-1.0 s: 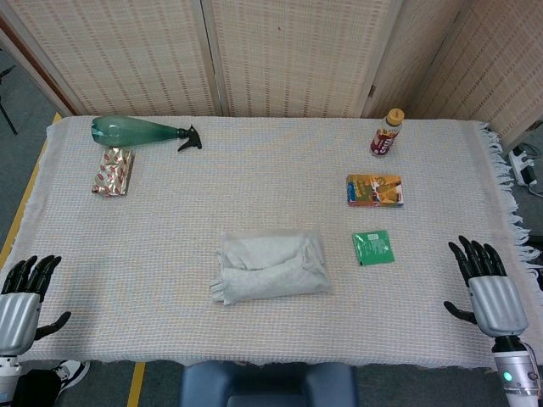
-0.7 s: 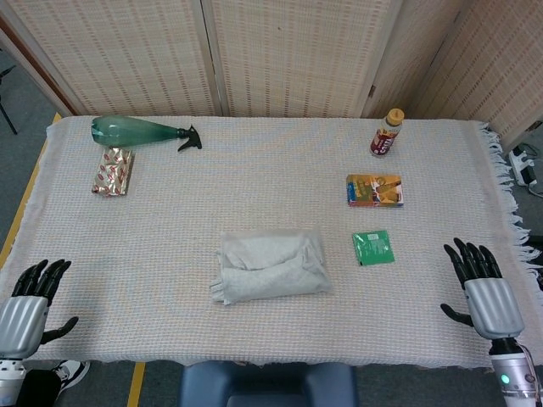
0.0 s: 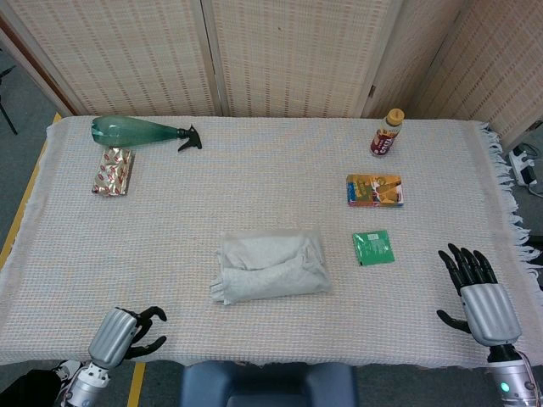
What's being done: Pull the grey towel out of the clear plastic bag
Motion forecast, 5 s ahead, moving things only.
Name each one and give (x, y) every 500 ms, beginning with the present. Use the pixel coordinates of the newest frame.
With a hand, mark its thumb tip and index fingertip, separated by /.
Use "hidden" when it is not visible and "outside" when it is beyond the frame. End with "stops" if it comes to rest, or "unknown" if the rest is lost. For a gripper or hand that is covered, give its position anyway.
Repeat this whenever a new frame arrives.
left robot hand: (165, 337)/(165, 320) (188, 316)/(192, 300) (206, 308)/(210, 294) (216, 303)/(218, 289) (221, 300)/(222, 290) (222, 302)/(223, 295) (225, 308)/(226, 301) (226, 308)/(227, 301) (222, 303)/(224, 296) stops
right robot hand: (438, 312)/(440, 252) (435, 313)/(434, 253) (434, 312)/(433, 252) (435, 312)/(434, 251) (435, 313)/(434, 252) (434, 314)/(433, 253) (396, 313)/(395, 273) (357, 304)/(362, 293) (342, 293)/(347, 285) (331, 292)/(334, 282) (326, 289)/(331, 280)

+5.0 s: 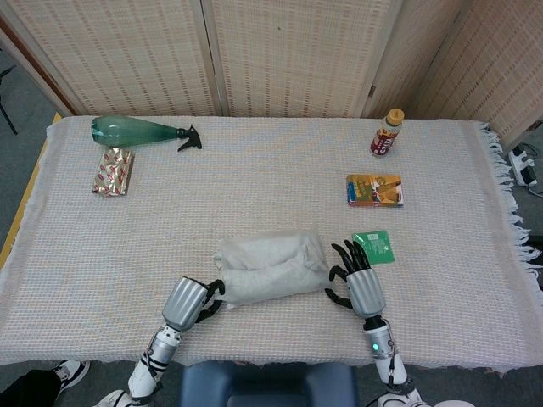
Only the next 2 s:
grey towel: (271, 269) (270, 268) (269, 268) (238, 273) (216, 278)
clear plastic bag: (274, 267) (275, 266) (281, 266) (307, 264) (329, 267)
left robot hand: (221, 300)/(222, 293) (220, 299)/(221, 293) (212, 295)/(214, 288) (174, 284)/(176, 277) (159, 292)/(161, 263)
right robot hand: (326, 289)/(331, 280) (328, 284)/(332, 280) (335, 281)/(338, 278) (363, 270)/(367, 266) (387, 274)/(387, 247)

